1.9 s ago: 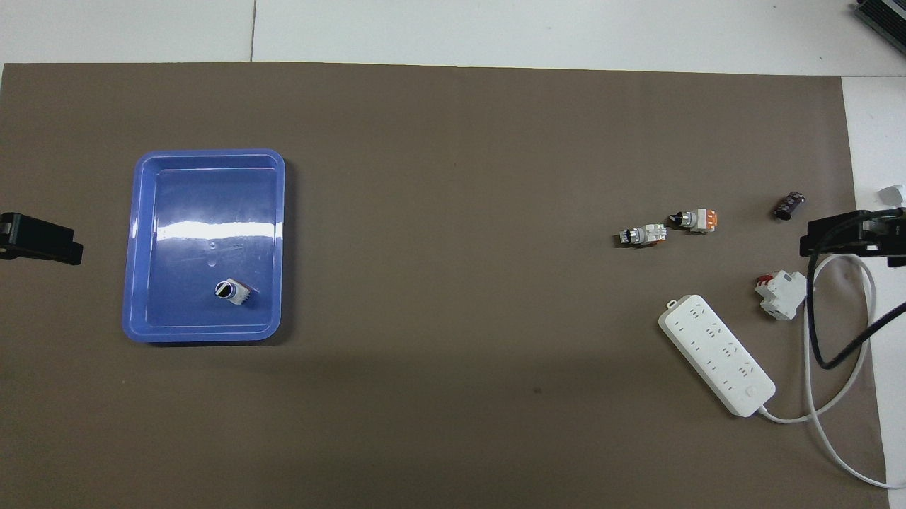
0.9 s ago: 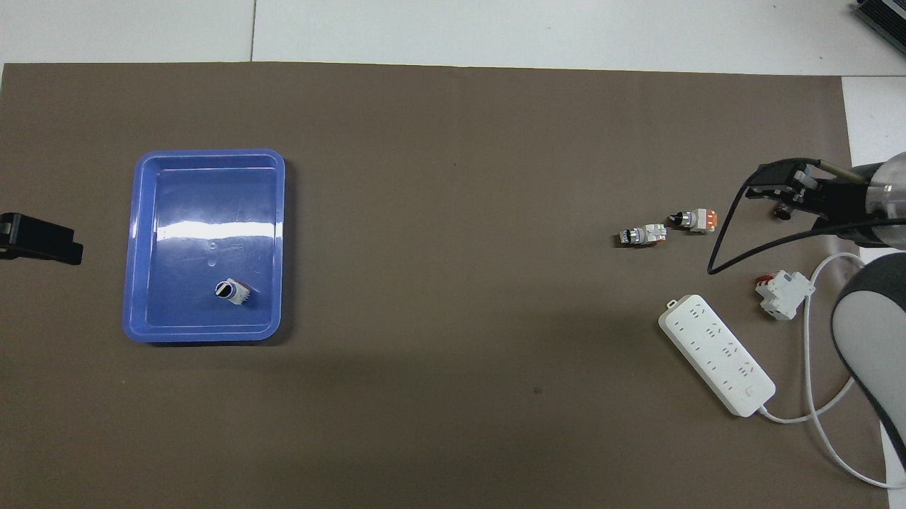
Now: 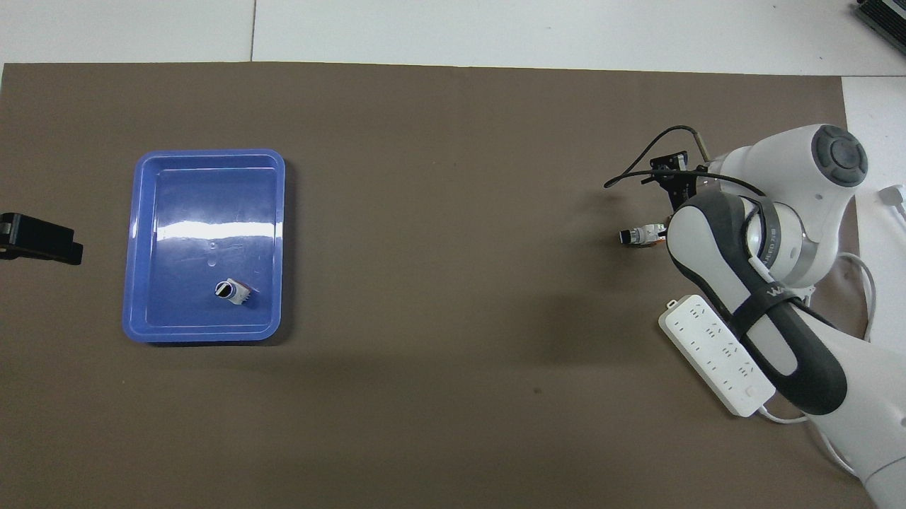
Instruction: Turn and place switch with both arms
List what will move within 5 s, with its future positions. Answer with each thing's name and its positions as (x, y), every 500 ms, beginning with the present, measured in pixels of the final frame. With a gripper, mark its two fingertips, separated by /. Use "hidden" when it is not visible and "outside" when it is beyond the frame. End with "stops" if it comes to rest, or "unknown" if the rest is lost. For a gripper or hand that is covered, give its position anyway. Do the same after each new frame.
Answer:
grey selector switch with green base: (643, 235) (645, 240) (647, 248) (648, 250) (636, 238) (589, 218) (512, 220) (436, 227) (375, 241) (361, 244) (361, 243)
robot's left gripper: (70, 252)/outside (70, 252)/outside (70, 252)/outside (70, 252)/outside (70, 252)/outside (70, 252)/outside (84, 257)/outside (184, 253)/(106, 260) (332, 210)/(267, 247) (359, 232)/(311, 263) (346, 237)/(327, 249)
robot's right gripper: (659, 230)/(644, 183) (654, 245)/(639, 199) (655, 256)/(639, 211) (655, 260)/(643, 228) (649, 249)/(641, 230) (592, 227)/(585, 202) (502, 237)/(495, 205) (443, 248)/(436, 214) (360, 268)/(355, 234) (366, 262)/(362, 229) (366, 262)/(361, 229)

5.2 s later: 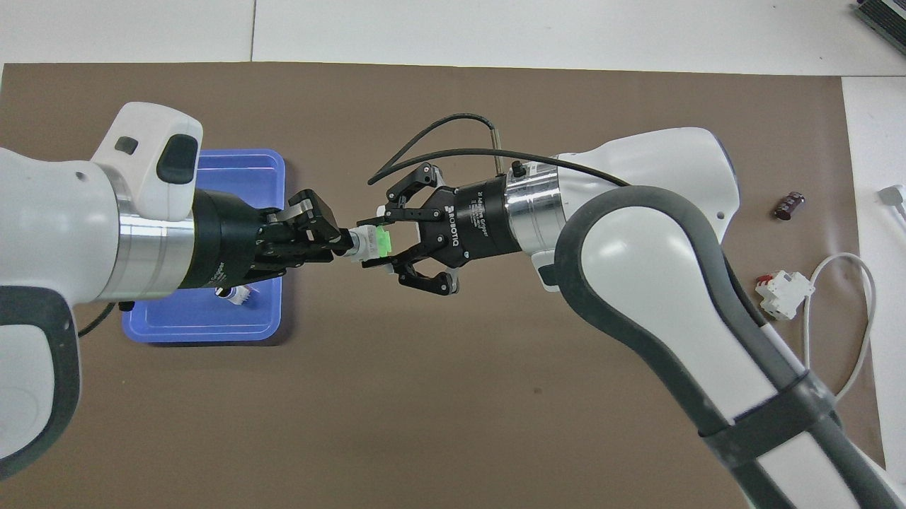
grey selector switch with green base: (361, 243) (361, 243) (361, 243) (361, 243) (361, 243) (361, 243) (361, 243) (361, 243) (364, 250) (347, 246) (275, 242)
robot's left gripper: (344, 237)/(328, 248) (344, 236)/(328, 247) (345, 239)/(327, 245) (343, 246)/(325, 241) (341, 249)/(326, 237) (339, 251)/(328, 233) (338, 251)/(329, 230) (337, 252)/(328, 231) (339, 259)/(331, 237) (327, 255)/(319, 234) (260, 249)/(253, 230)
robot's right gripper: (366, 262)/(361, 229) (366, 261)/(361, 228) (366, 261)/(361, 228) (365, 262)/(361, 229) (365, 262)/(361, 229) (366, 262)/(361, 228) (366, 261)/(361, 228) (365, 262)/(360, 228) (377, 279)/(366, 208) (412, 288)/(394, 210) (554, 280)/(512, 217)

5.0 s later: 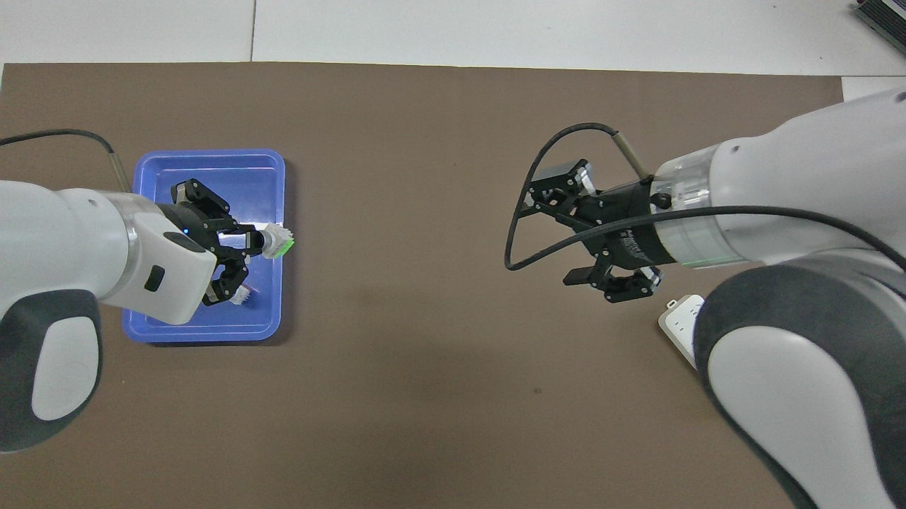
grey selector switch with green base: (270, 242) (208, 217) (188, 245) (186, 283) stops
robot's left gripper: (254, 248)/(248, 229) (191, 221)/(188, 204) (171, 248)/(169, 232) (170, 286)/(169, 271) (168, 307)/(156, 257) (182, 298)/(142, 263) (186, 284)/(130, 271) (158, 250)/(92, 240) (106, 222)/(25, 211) (107, 230)/(24, 217) (100, 245)/(14, 231)
robot's right gripper: (563, 276)/(520, 214) (724, 215)/(656, 192) (795, 203)/(723, 187) (864, 229)/(789, 213) (879, 238)/(799, 232) (892, 243)/(809, 240) (884, 243)/(802, 239) stops

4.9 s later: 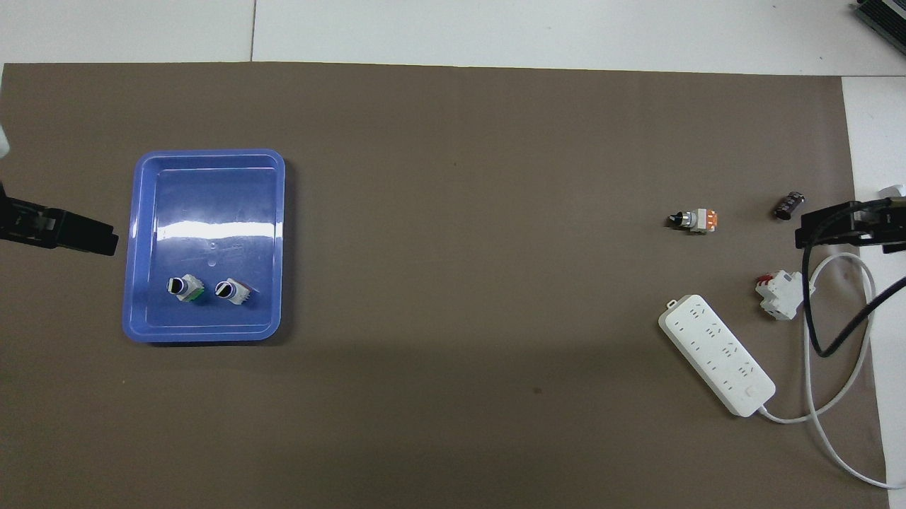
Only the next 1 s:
robot's left gripper: (106, 242)/(21, 228) (96, 247)/(11, 234) (91, 252)/(5, 240)

